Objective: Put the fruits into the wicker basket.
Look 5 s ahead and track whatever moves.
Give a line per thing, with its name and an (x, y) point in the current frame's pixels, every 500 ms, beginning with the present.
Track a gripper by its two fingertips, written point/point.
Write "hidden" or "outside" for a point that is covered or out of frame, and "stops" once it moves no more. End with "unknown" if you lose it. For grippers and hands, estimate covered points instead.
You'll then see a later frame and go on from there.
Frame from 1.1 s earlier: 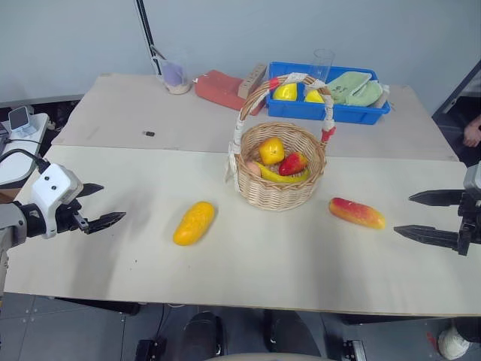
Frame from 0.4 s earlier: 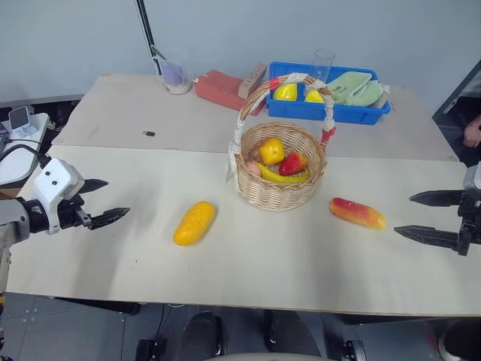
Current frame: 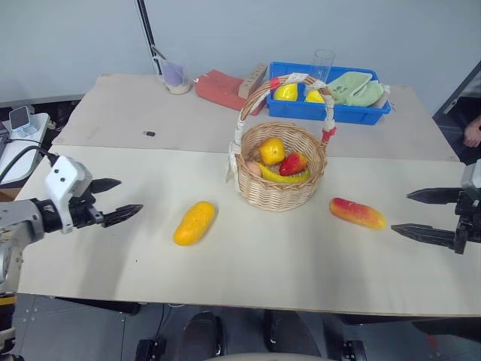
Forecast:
yellow mango: (194, 223) (194, 223) (195, 223) (213, 206) (281, 153) (277, 177) stops
long red-yellow mango: (357, 213) (357, 213) (357, 213) (357, 213) (357, 213) (357, 213) (357, 213) (355, 211) (338, 197) (280, 153) (272, 159)
yellow banana: (281, 175) (281, 175) (281, 175) (281, 175) (281, 175) (280, 171) (275, 170) stops
left gripper: (122, 182)/(144, 205) (193, 207)/(216, 226) (191, 213)/(210, 228) (206, 198)/(222, 219) (271, 148)/(285, 168) (280, 141)/(292, 178) (269, 187)/(265, 231) (255, 182)/(253, 227) (218, 163)/(225, 205) (209, 152)/(221, 195) (218, 152)/(229, 196)
right gripper: (407, 196)/(390, 227) (337, 185)/(333, 228) (312, 193)/(314, 240) (324, 190)/(323, 235) (367, 156)/(350, 199) (377, 168)/(357, 205) (368, 195)/(355, 221) (360, 202)/(351, 223) (344, 189)/(333, 210) (287, 142)/(270, 165) (309, 130)/(287, 156)

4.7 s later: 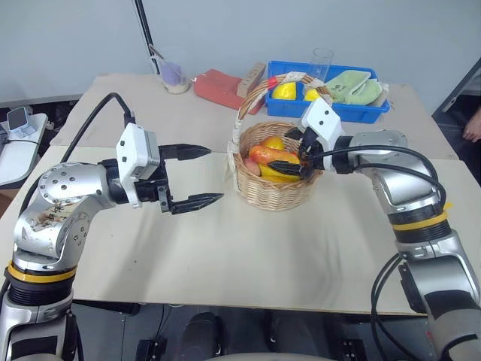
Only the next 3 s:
yellow mango: (276, 177) (273, 177) (274, 177) (276, 174) (295, 164) (314, 160) (331, 157)
long red-yellow mango: (274, 158) (271, 160) (272, 161) (275, 158) (298, 152) (322, 150) (342, 150)
wicker basket: (279, 154) (275, 154) (276, 154) (279, 151) (301, 142) (322, 139) (340, 136)
yellow banana: (276, 171) (273, 172) (274, 173) (276, 170) (293, 162) (312, 157) (329, 154)
round yellow fruit: (273, 149) (269, 148) (269, 149) (273, 147) (299, 140) (324, 139) (345, 138)
small red fruit: (292, 162) (289, 162) (290, 162) (294, 161) (317, 156) (339, 156) (357, 156)
pink egg-shaped fruit: (252, 168) (247, 167) (248, 167) (250, 164) (271, 152) (291, 147) (309, 142)
left gripper: (212, 151)/(224, 194) (222, 153)/(233, 197) (226, 153)/(237, 196) (226, 151)/(238, 194) (216, 152)/(230, 193) (189, 165)/(205, 200) (152, 183)/(168, 214)
right gripper: (283, 135)/(267, 164) (327, 127)/(301, 151) (331, 126)/(311, 137) (323, 127)/(313, 130) (352, 131)/(339, 136) (380, 149)/(359, 164) (394, 176)/(371, 202)

